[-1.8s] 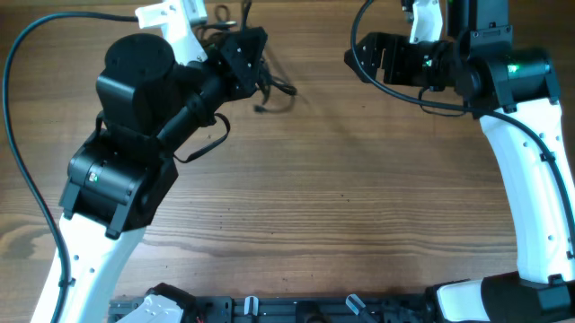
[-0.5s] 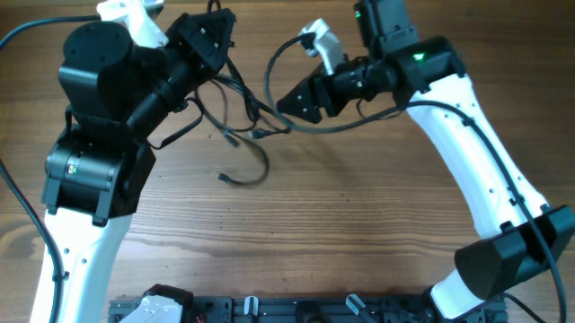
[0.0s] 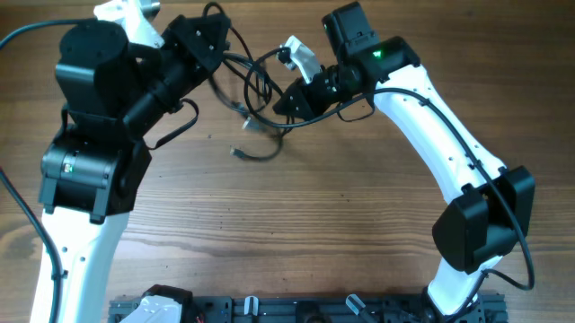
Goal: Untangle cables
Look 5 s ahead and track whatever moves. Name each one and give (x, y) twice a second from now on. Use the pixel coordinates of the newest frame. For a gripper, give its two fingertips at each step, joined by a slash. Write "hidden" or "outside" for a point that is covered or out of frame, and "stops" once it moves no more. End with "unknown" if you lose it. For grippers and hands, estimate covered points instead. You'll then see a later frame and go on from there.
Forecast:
black cable 1: (247, 99) (247, 70) (247, 90) (261, 103) (275, 115) (283, 123) stops
black cable 2: (256, 94) (287, 76) (296, 90) (313, 95) (330, 100) (340, 103) stops
black cable 3: (254, 99) (277, 88) (259, 108) (273, 111) (286, 115) (295, 117) stops
robot's left gripper: (222, 19)/(222, 19) (149, 40)/(149, 40) (52, 32)/(52, 32) (96, 51)/(96, 51) (211, 69)/(211, 69) (256, 101)/(265, 97) (257, 106)/(271, 98) (247, 110)/(265, 96) (244, 123)/(263, 107) (250, 131)/(269, 115) (250, 132)/(269, 115)
robot's right gripper: (278, 107)/(278, 106) (328, 74)/(329, 74) (346, 83)/(346, 83) (357, 96)/(364, 98) (354, 59)/(378, 58) (364, 43)/(396, 45) (365, 35)/(401, 40) (365, 35)/(401, 40) (364, 39)/(400, 45) stops

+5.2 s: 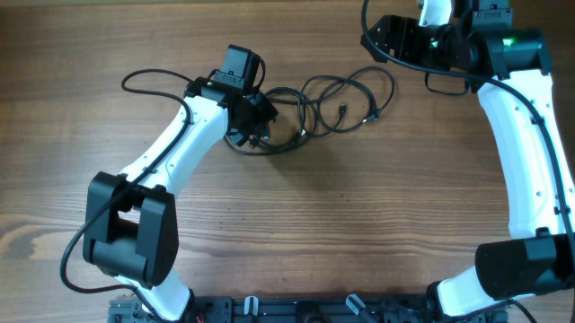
black cable 1: (283, 123) (283, 123) (283, 123) (283, 123) (283, 123) (282, 121) (277, 104) (269, 78) (262, 72) (256, 65) (263, 57)
black cable 2: (340, 103) (340, 103) (340, 103) (340, 103) (340, 103) (340, 104) (314, 105) (275, 105) (271, 105) (267, 104) (287, 95)
black cable 3: (295, 117) (295, 117) (295, 117) (295, 117) (295, 117) (294, 115) (284, 112) (269, 109) (267, 109) (266, 109) (281, 103)
robot's left gripper: (250, 131)/(269, 114) (250, 131)/(269, 115) (244, 134)/(263, 117) (235, 137)/(254, 121) (233, 137)/(250, 124) (238, 128)/(238, 127) (252, 40)/(252, 40) outside outside outside outside
robot's right gripper: (363, 40)/(399, 45) (364, 40)/(400, 45) (364, 39)/(401, 46) (363, 42)/(401, 48) (364, 45)/(401, 52) (364, 47)/(401, 53) (364, 47)/(401, 53) (340, 52)/(369, 49) (309, 73)/(337, 63) (264, 83)/(287, 60) (289, 21)/(290, 21)

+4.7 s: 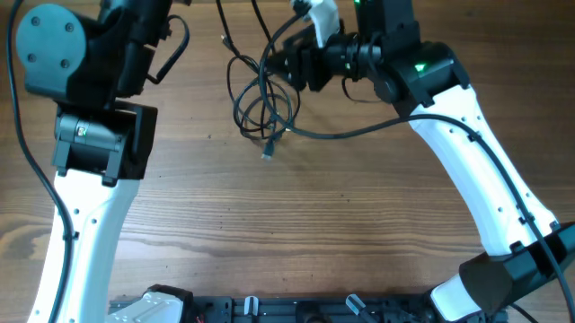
black cable 1: (253, 63) (270, 54) (277, 47) (240, 47) (234, 64) (287, 96) (291, 112) (287, 119) stops
black cable 2: (266, 103) (302, 90) (331, 81) (332, 86) (330, 87) stops
black cable 3: (265, 109) (292, 99) (315, 93) (318, 99) stops
robot's left gripper: outside outside (226, 1)/(226, 0) outside outside (296, 21)/(296, 21) (299, 61)/(300, 61) (285, 65)/(286, 65) (282, 64)/(282, 64) (280, 64)/(280, 65) (269, 57)/(289, 69)
robot's right gripper: (267, 57)/(284, 41) (315, 2)/(316, 2) outside (376, 12)/(376, 12) (379, 27)/(403, 27) (353, 43)/(382, 33) (340, 14)/(356, 19) (316, 18)/(324, 26) (273, 26)/(281, 35) (261, 25)/(265, 30) (264, 32)/(264, 32)

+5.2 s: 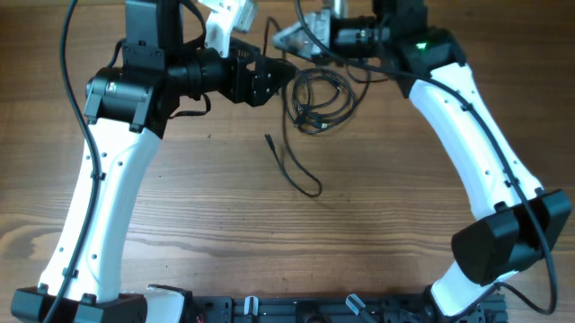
black cable 1: (287, 121) (316, 101) (417, 48) (506, 79) (501, 102) (497, 116) (498, 142) (494, 138) (494, 123) stops
robot's left gripper: (260, 53)/(292, 71) (228, 46)/(265, 58) (225, 47)/(263, 57) (225, 47)/(263, 58) (225, 47)/(263, 58) (225, 47)/(263, 58) (225, 47)/(263, 58) (224, 48)/(264, 58) (251, 58)/(287, 67) (257, 87)/(289, 82) (277, 101)/(300, 93)
robot's right gripper: (281, 43)/(281, 43) (341, 2)/(342, 2) outside outside (558, 5)/(558, 5) (559, 46)/(560, 46) (571, 82)/(573, 86) (541, 53)/(572, 87) outside/(547, 27) (442, 2)/(483, 20) (434, 4)/(475, 22)

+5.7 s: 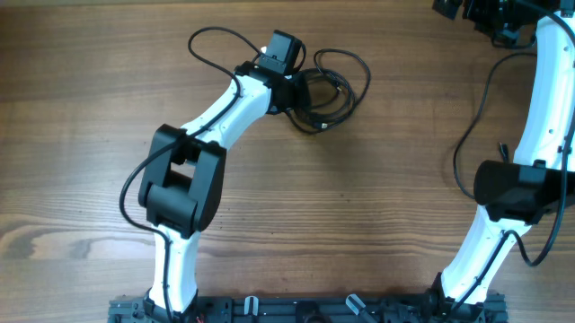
black cable 2: (328, 89) (328, 89) (328, 89) (323, 89) (316, 90) (310, 91) (309, 91) (307, 96) (304, 72) (284, 66) (265, 61)
black cable 3: (317, 99) (317, 99) (317, 99) (312, 99) (305, 99) (298, 99) (298, 100) (298, 107) (289, 102) (289, 113) (289, 124)
robot's left gripper: (290, 101)/(308, 96) (292, 102)/(303, 99) (290, 101)/(301, 98) (286, 93)/(298, 92) (268, 93)/(281, 92) (263, 97)/(273, 96) (274, 107)/(276, 107) (274, 108)/(274, 108) (264, 46)/(264, 46) outside outside
robot's right gripper: (434, 6)/(475, 23) (434, 7)/(475, 24) (434, 7)/(475, 24) (435, 7)/(476, 24) (435, 7)/(476, 24) (436, 7)/(478, 25) (437, 8)/(478, 26) (436, 10)/(478, 28) (436, 10)/(478, 28) (381, 16)/(421, 25) (345, 21)/(380, 23)

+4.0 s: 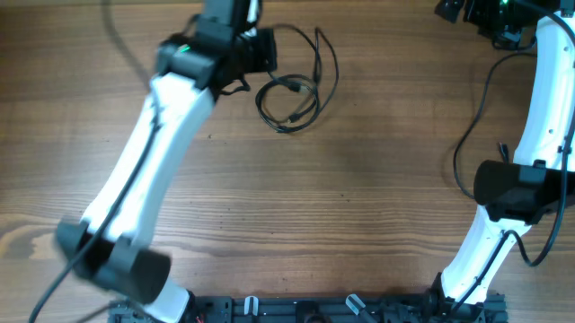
black cable 2: (304, 72) (284, 66) (265, 61) (252, 64) (239, 67) (263, 58) (287, 49) (311, 40) (339, 32) (322, 43) (322, 43)
black cable 3: (289, 102) (289, 113) (289, 124) (281, 126) (272, 128) (287, 113) (302, 98) (316, 83) (349, 91) (343, 99) (343, 99)
robot's left gripper: (264, 46)/(264, 46) outside outside outside outside outside (158, 44)/(200, 25) (189, 66)/(236, 48) (218, 75)/(259, 60) (260, 75)/(295, 56) (289, 68)/(308, 44)
robot's right gripper: (436, 10)/(478, 28) (381, 16)/(421, 25) (345, 21)/(380, 23) (283, 44)/(297, 23) (244, 41)/(251, 22) (244, 26)/(244, 26) (285, 18)/(285, 18) outside outside outside outside

